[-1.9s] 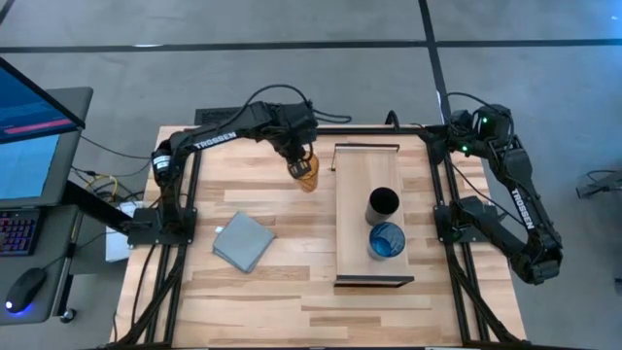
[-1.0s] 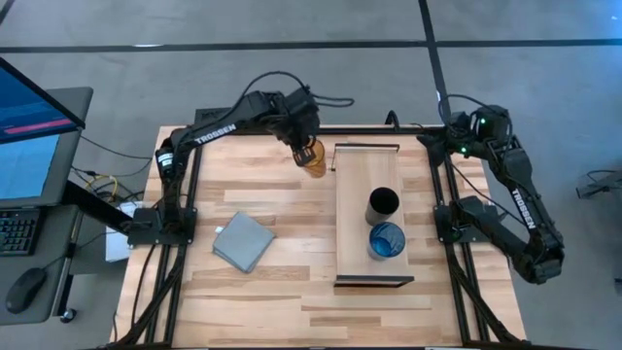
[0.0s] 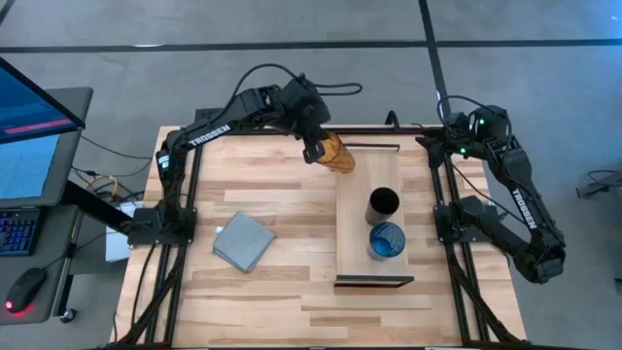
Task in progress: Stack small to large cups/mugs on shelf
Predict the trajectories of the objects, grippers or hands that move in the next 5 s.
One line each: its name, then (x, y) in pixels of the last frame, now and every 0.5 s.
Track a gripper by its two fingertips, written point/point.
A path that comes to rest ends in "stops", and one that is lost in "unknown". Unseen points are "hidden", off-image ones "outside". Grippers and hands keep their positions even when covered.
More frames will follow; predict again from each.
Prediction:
amber translucent cup: (335, 153) (340, 153) (340, 153) (323, 160) (312, 175) (315, 177) stops
robot's left gripper: (327, 135)/(327, 135) (332, 137)/(332, 137) (335, 136)/(335, 136) (309, 138)/(309, 138) (309, 160)/(309, 160) (317, 164)/(317, 164) (317, 165)/(317, 165) (319, 164)/(320, 165) (314, 165)/(316, 167) (313, 160)/(318, 168) (298, 120)/(304, 130)

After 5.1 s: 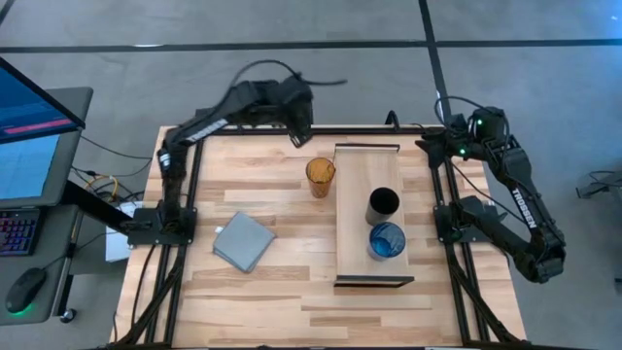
robot's left gripper: (294, 112)/(301, 123) (266, 93)/(276, 102) (233, 111)/(243, 118) (226, 121)/(236, 128) (227, 125)/(236, 134) (229, 134)/(237, 142) stops
robot's right gripper: (414, 142)/(421, 136) (419, 123)/(426, 116) (410, 105)/(413, 97) (366, 111)/(369, 104) (334, 138)/(336, 131) (319, 161)/(321, 154) (317, 158)/(319, 151) (319, 162)/(322, 156) stops

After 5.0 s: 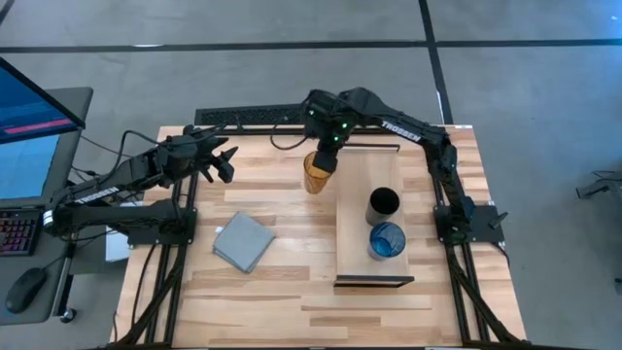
amber translucent cup: (317, 171) (329, 158) (347, 142) (362, 153) (374, 162) stops
robot's right gripper: (321, 157)/(321, 157) (337, 143)/(337, 143) (362, 127)/(362, 127) (371, 141)/(371, 141) (389, 150)/(389, 150) (391, 151)/(392, 151) (390, 154)/(392, 153) (389, 155)/(393, 152) (387, 156)/(394, 151) (386, 159)/(394, 152) (386, 154)/(395, 147)

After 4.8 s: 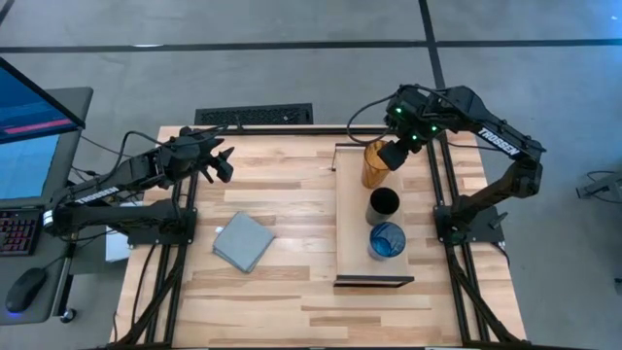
robot's left gripper: (225, 139)/(234, 146) (225, 139)/(234, 146) (229, 131)/(238, 138) (231, 117)/(240, 124) (249, 115)/(259, 123) (230, 134)/(239, 141) (211, 139)/(220, 143) (219, 150)/(227, 156) stops
robot's right gripper: (386, 158)/(394, 151) (389, 137)/(398, 130) (410, 82)/(421, 72) (447, 94)/(459, 84) (472, 127)/(482, 120) (460, 131)/(471, 126) (446, 133)/(455, 128) (446, 133)/(456, 127) (432, 137)/(442, 132) (418, 142)/(426, 138) (411, 147)/(419, 143)

